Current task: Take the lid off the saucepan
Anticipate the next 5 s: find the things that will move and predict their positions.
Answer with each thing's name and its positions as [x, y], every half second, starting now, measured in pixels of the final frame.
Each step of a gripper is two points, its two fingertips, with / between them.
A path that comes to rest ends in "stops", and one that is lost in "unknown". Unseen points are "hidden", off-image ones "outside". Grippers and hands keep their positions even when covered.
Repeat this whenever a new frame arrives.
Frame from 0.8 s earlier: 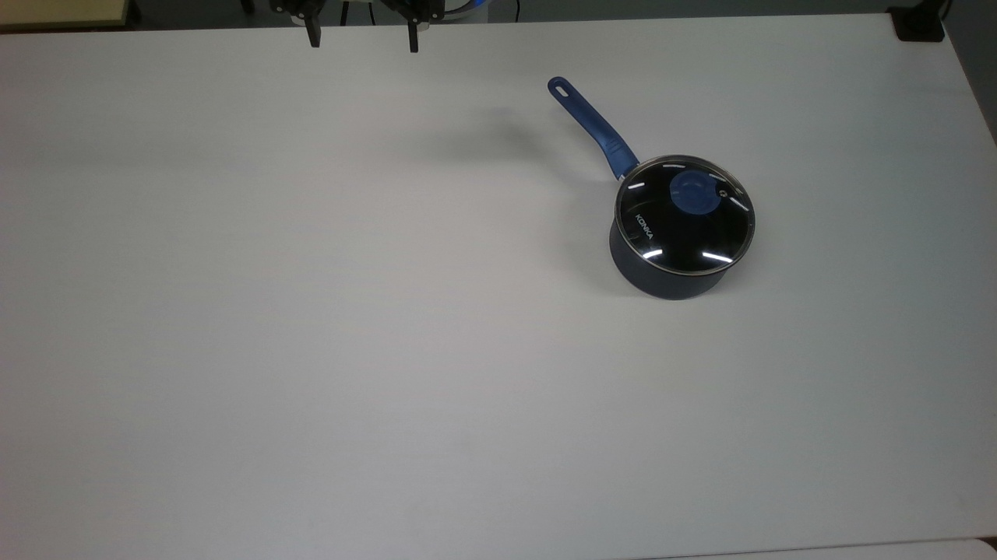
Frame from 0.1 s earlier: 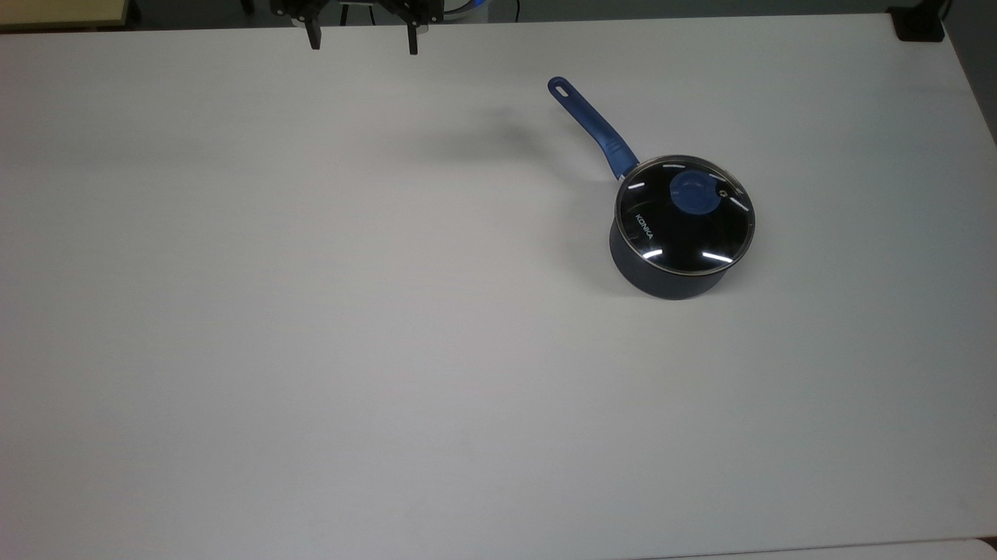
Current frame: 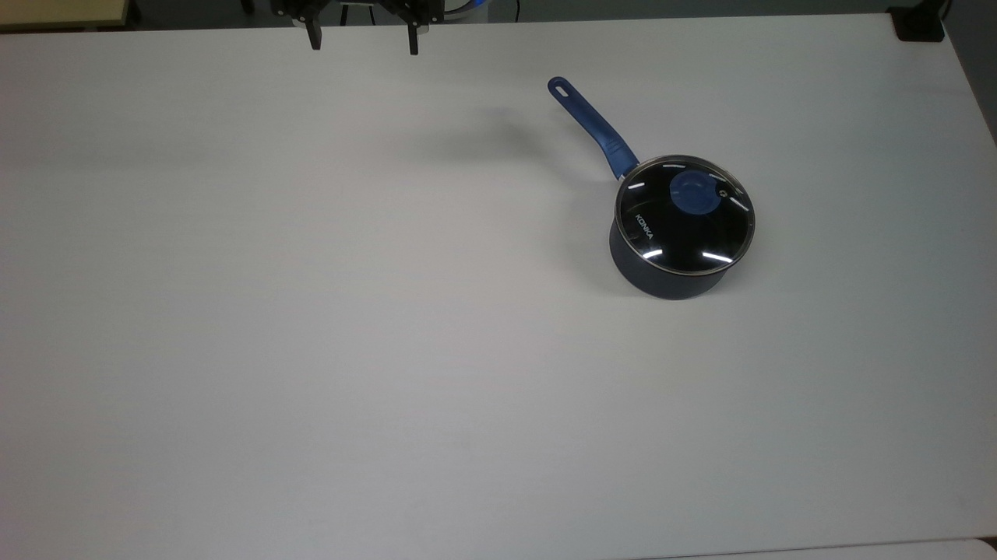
glass lid with blue knob: [685, 213] [685, 213] [685, 213] [685, 213] [685, 213] [685, 213] [687, 213] [689, 211] [625, 206] [488, 214] [451, 212]
gripper: [318, 10]/[409, 21] [432, 64]/[519, 60] [624, 127]/[703, 116] [673, 172]/[750, 168] [661, 191]/[733, 189] [665, 193]/[729, 191] [669, 194]/[725, 193] [674, 194]/[720, 192] [603, 178]/[653, 181] [459, 180]/[505, 185] [414, 175]/[457, 179]

